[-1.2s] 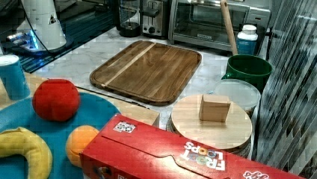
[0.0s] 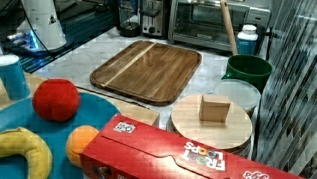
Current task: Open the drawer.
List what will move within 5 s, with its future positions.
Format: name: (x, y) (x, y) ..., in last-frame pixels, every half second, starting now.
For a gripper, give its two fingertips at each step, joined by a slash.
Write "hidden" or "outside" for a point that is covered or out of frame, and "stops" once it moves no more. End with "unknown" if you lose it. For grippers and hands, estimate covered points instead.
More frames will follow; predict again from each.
wooden drawer with black handle: (68, 124) (68, 124) (68, 124) (68, 124) (68, 124) (68, 124) (68, 124) (68, 124) (69, 123) (74, 118) (91, 102)
black robot gripper: outside outside (105, 50)/(130, 37) (100, 67)/(125, 54) (96, 85)/(120, 71) (94, 95)/(120, 81) (94, 99)/(122, 86) (96, 104)/(123, 91) (98, 105)/(125, 93) (103, 101)/(130, 90) (119, 86)/(142, 77)

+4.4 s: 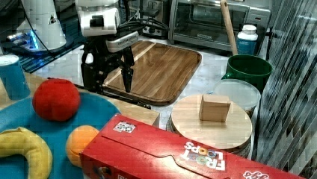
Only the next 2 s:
wooden drawer with black handle: (70, 122) (88, 105) (105, 89) (112, 83) (112, 83)
black robot gripper: (100, 104)/(128, 92) (116, 89)/(140, 80) (133, 74)/(151, 67) (139, 68)/(156, 62) (138, 68)/(157, 62)

